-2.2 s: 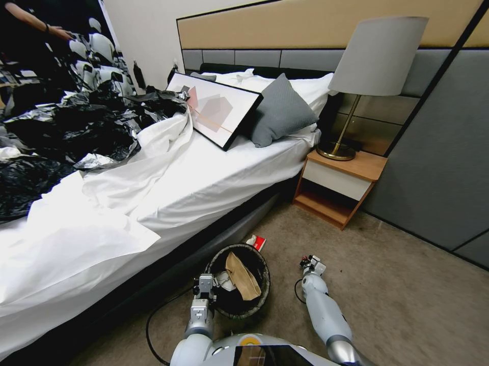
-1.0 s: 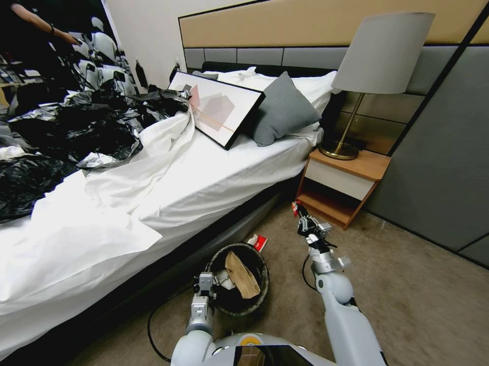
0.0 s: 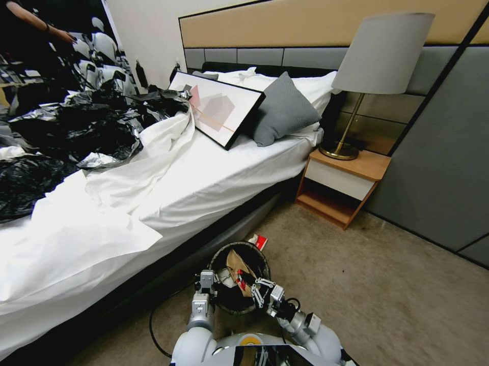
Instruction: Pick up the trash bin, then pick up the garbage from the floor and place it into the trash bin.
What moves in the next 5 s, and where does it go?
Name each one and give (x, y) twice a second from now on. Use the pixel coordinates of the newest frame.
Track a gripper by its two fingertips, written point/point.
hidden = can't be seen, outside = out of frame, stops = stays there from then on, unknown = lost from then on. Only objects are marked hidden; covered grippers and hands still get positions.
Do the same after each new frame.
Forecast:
small red wrapper: (241, 278) (238, 286) hidden hidden hidden (231, 297) stops
robot's right gripper: (239, 274)/(239, 274) (240, 271)/(236, 277) (246, 262)/(232, 282) (250, 256)/(231, 280) (300, 216)/(271, 223) (313, 228)/(284, 232) stops

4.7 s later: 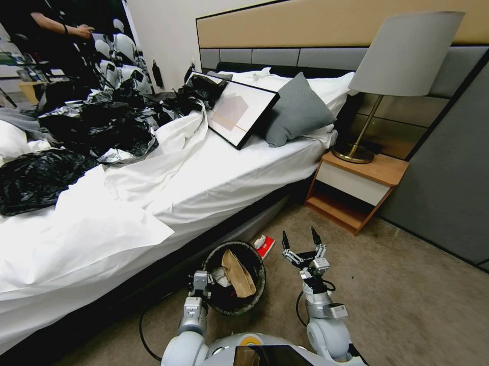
black-lined trash bin: (234, 278) (235, 280) (235, 286) stops
robot's right gripper: (310, 229)/(283, 233) (309, 229)/(281, 234) (308, 226)/(280, 232) (312, 219)/(284, 223) (301, 220)/(279, 218) (282, 235)/(263, 233) (275, 248)/(258, 248) (271, 250)/(254, 251) (269, 247)/(253, 249) (267, 250)/(259, 250) (265, 251)/(264, 251)

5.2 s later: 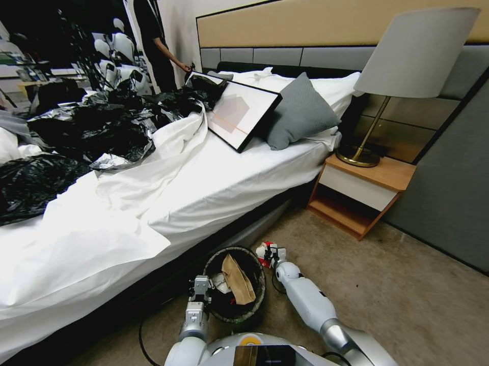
red and white paper bag: (266, 254) (279, 236) (282, 218) (266, 214) (243, 249) (241, 260) (238, 272) (234, 286) (233, 290) stops
robot's right gripper: (265, 252)/(265, 252) (274, 243)/(274, 243) (291, 205)/(291, 205) (263, 222)/(262, 222) (239, 263)/(239, 263) (242, 264)/(242, 264) (241, 270)/(239, 271) (243, 270)/(231, 282) (248, 268)/(227, 289) (274, 225)/(246, 241) (314, 225)/(282, 233)

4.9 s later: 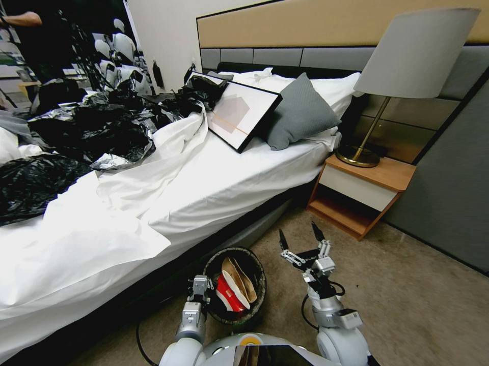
red and white paper bag: (232, 292) (238, 294) (239, 300) stops
robot's right gripper: (312, 224)/(281, 232) (320, 229)/(289, 235) (317, 230)/(286, 236) (308, 239)/(278, 247) (310, 239)/(279, 248) (310, 239)/(279, 248) (306, 240)/(275, 250) stops

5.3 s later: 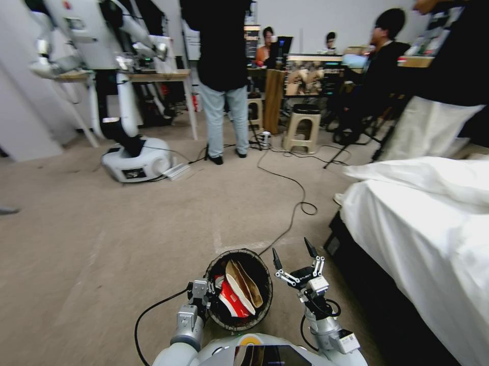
black-lined trash bin: (238, 290) (239, 288) (240, 286) (231, 265) (216, 260) (204, 267) (200, 270) (204, 269) (209, 267) (213, 265) (218, 265)
red and white paper bag: (236, 297) (237, 295) (238, 292) (231, 273) (217, 270) (207, 278) (204, 281) (205, 277) (206, 272) (208, 268) (213, 267)
robot's left gripper: (211, 273)/(211, 273) (212, 271)/(212, 271) (212, 268)/(212, 269) (202, 253)/(202, 253) (187, 252)/(187, 252) (177, 268)/(177, 268) (176, 275)/(176, 275) (177, 274)/(178, 274) (174, 276)/(187, 271) (173, 274)/(189, 268) (173, 270)/(190, 264)
robot's right gripper: (303, 240)/(272, 250) (301, 240)/(271, 251) (301, 240)/(270, 251) (299, 241)/(269, 251) (298, 242)/(267, 253) (296, 243)/(266, 255) (295, 244)/(265, 256) (294, 245)/(264, 257) (291, 246)/(262, 259) (289, 247)/(261, 261) (287, 249)/(259, 263)

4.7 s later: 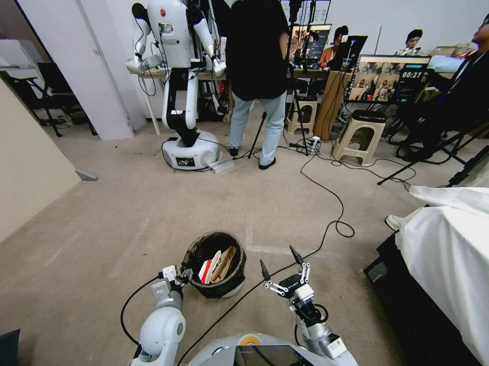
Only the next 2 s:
robot's left gripper: (173, 272)/(189, 266) (172, 266)/(193, 259) (179, 237)/(208, 237) (184, 232)/(214, 236) (184, 244)/(214, 248)
robot's right gripper: (288, 248)/(260, 262) (287, 249)/(258, 264) (295, 242)/(265, 254) (305, 236)/(275, 243) (310, 238)/(279, 242)

